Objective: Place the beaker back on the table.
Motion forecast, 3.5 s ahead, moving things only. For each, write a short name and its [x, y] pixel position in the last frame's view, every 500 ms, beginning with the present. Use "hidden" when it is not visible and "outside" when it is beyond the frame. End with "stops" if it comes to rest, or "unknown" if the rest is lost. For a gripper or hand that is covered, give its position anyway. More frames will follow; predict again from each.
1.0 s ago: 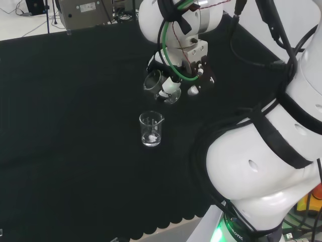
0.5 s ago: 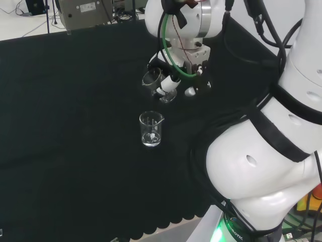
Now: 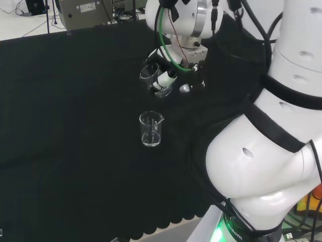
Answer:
clear glass beaker: [156, 81] [152, 81] [149, 83] [146, 85] [147, 86] [149, 86] stops
robot's hand: [152, 80] [149, 79] [145, 81] [142, 83] [144, 86] [149, 84] [151, 75] [152, 53]

